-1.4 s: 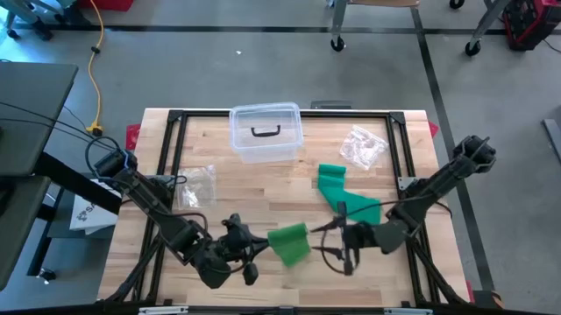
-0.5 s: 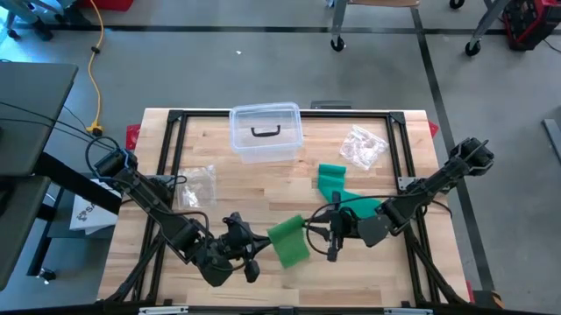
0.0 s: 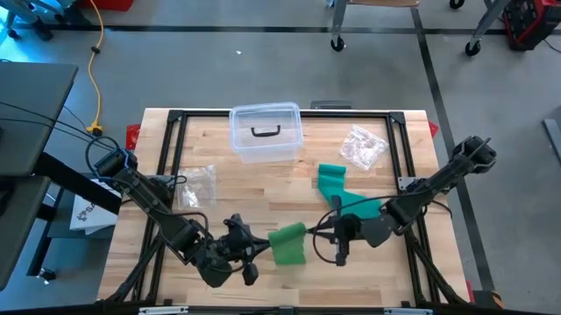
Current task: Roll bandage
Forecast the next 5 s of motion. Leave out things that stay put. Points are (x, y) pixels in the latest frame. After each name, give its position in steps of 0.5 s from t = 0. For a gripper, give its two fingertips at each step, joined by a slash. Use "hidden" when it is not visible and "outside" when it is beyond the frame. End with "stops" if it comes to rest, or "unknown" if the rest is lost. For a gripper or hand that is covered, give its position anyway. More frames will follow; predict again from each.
green bandage strip: (288, 243) (289, 244) (290, 245) (292, 246) (293, 243) (289, 247) (282, 255) (259, 251) (248, 248) (248, 249) (262, 254)
robot's left gripper: (272, 243)/(272, 243) (272, 245)/(272, 245) (272, 244)/(272, 244) (270, 243)/(270, 244) (271, 241)/(271, 241) (275, 239)/(275, 239) (275, 237)/(275, 237) (257, 238)/(257, 238) (229, 245)/(229, 245) (222, 234)/(222, 234) (227, 235)/(227, 235)
robot's right gripper: (307, 231)/(307, 231) (317, 239)/(316, 233) (300, 247)/(299, 239) (313, 254)/(313, 254) (315, 263)/(315, 263) (311, 257)/(309, 240) (301, 258)/(301, 257) (303, 245)/(303, 243) (295, 262)/(294, 256) (273, 261)/(273, 259) (307, 272)/(307, 272)

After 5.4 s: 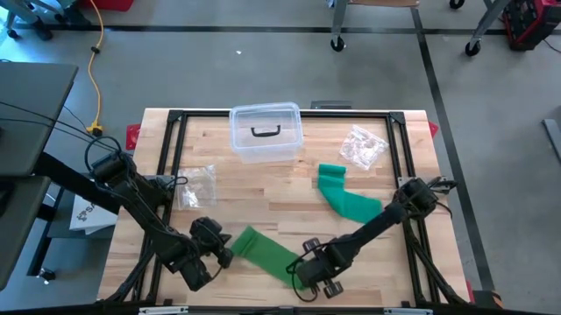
green bandage strip: (270, 258) (273, 259) (279, 260) (283, 262) (285, 264) (287, 265) (290, 266) (291, 266) (292, 266) (294, 267) (297, 268)
robot's left gripper: (231, 236)/(231, 236) (242, 236)/(245, 239) (241, 235)/(247, 240) (246, 237)/(251, 242) (254, 232)/(258, 237) (255, 232)/(258, 236) (243, 227)/(250, 235) (237, 250)/(243, 254) (245, 247)/(251, 250) (241, 247)/(247, 252) (255, 236)/(261, 243)
robot's right gripper: (319, 274)/(319, 274) (323, 276)/(323, 276) (331, 280)/(331, 280) (330, 281)/(330, 281) (327, 285)/(327, 285) (326, 285)/(322, 275) (331, 282)/(326, 269) (299, 257)/(297, 247) (277, 232)/(279, 225) (267, 229)/(269, 224) (271, 235)/(272, 231)

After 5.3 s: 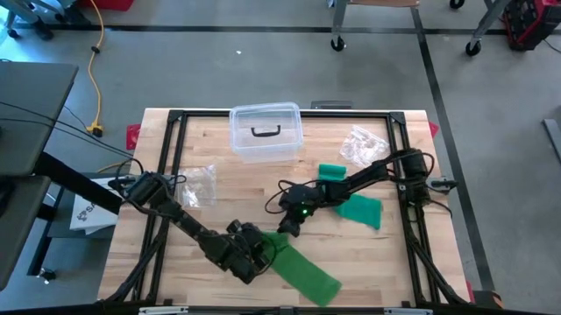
robot's left gripper: (257, 236)/(262, 243) (245, 241)/(251, 248) (253, 227)/(255, 229) (269, 227)/(269, 227) (268, 226)/(268, 226) (269, 226)/(269, 226) (268, 219)/(268, 219) (257, 225)/(257, 225) (269, 239)/(269, 240) (273, 235)/(274, 237) (271, 237)/(275, 247)
robot's right gripper: (277, 231)/(279, 226) (287, 237)/(288, 229) (290, 241)/(292, 232) (289, 225)/(291, 216) (306, 253)/(305, 245) (294, 240)/(294, 239) (289, 218)/(289, 218) (293, 216)/(293, 216) (293, 229)/(293, 229) (301, 244)/(301, 244) (303, 248)/(303, 248)

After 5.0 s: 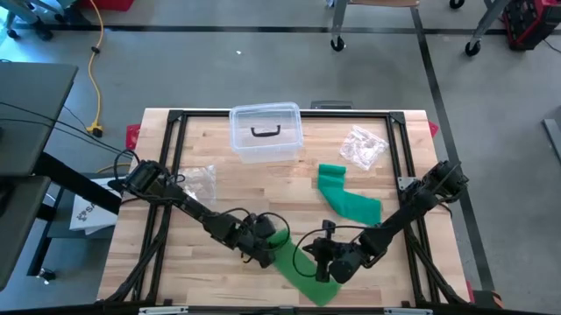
green bandage strip: (302, 269) (298, 265) (291, 254) (286, 248) (284, 240) stops
robot's left gripper: (271, 237)/(275, 247) (267, 233)/(269, 237) (259, 214)/(262, 219) (254, 205)/(256, 209) (254, 197)/(256, 202) (256, 195)/(260, 203) (250, 188)/(255, 199) (246, 193)/(252, 200) (248, 198)/(251, 204) (250, 205)/(253, 211) (249, 203)/(251, 210)
robot's right gripper: (303, 248)/(303, 248) (304, 250)/(304, 250) (299, 258)/(299, 258) (299, 259)/(299, 259) (303, 236)/(303, 236) (291, 199)/(291, 199) (277, 197)/(277, 194) (267, 196)/(267, 188) (273, 197)/(273, 189) (269, 199)/(268, 191) (284, 201)/(283, 193)

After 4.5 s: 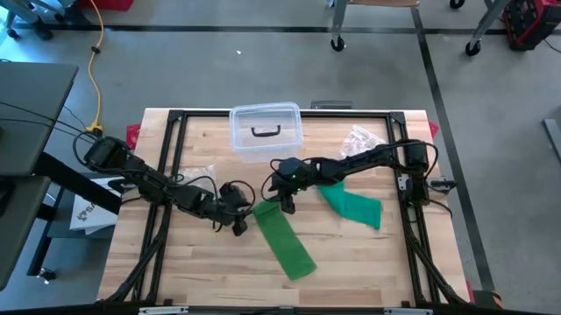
green bandage strip: (284, 240) (284, 238) (283, 237) (284, 237) (287, 235) (288, 234) (289, 232) (283, 225) (277, 218) (275, 221) (271, 226)
robot's left gripper: (250, 205)/(253, 211) (249, 203)/(251, 210) (248, 202)/(251, 208) (249, 202)/(252, 207) (256, 201)/(259, 206) (263, 202)/(265, 206) (267, 198)/(269, 202) (257, 195)/(257, 195) (246, 194)/(246, 194) (240, 194)/(240, 194) (236, 208)/(236, 208)
robot's right gripper: (269, 199)/(268, 191) (284, 201)/(283, 193) (286, 198)/(286, 190) (287, 198)/(287, 190) (286, 200)/(286, 192) (285, 202)/(284, 194) (284, 201)/(284, 193) (290, 202)/(290, 194) (273, 214)/(273, 212) (277, 234)/(277, 234) (283, 245)/(283, 244)

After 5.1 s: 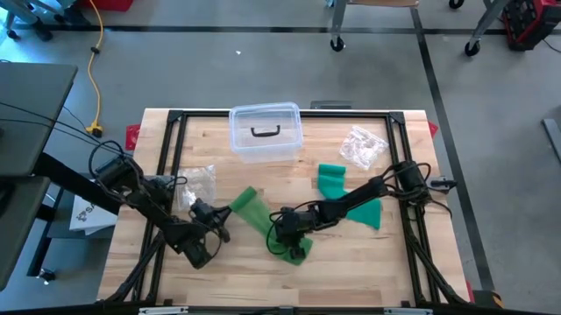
green bandage strip: (270, 227) (271, 229) (272, 231) (281, 231) (280, 226) (272, 215) (266, 213) (267, 213) (274, 219) stops
robot's left gripper: (233, 206)/(233, 206) (225, 195)/(225, 195) (228, 197)/(228, 197) (247, 198)/(247, 198) (247, 195)/(247, 195) (247, 195)/(247, 195) (247, 196)/(247, 196) (246, 193)/(246, 193) (247, 192)/(248, 192) (250, 197)/(250, 197) (249, 197)/(250, 197)
robot's right gripper: (285, 245)/(285, 245) (292, 259)/(292, 259) (309, 266)/(309, 266) (287, 253)/(287, 253) (283, 232)/(283, 232) (297, 228)/(297, 228) (284, 235)/(284, 229) (288, 242)/(288, 241) (305, 258)/(305, 258) (285, 229)/(285, 221) (293, 244)/(291, 237)

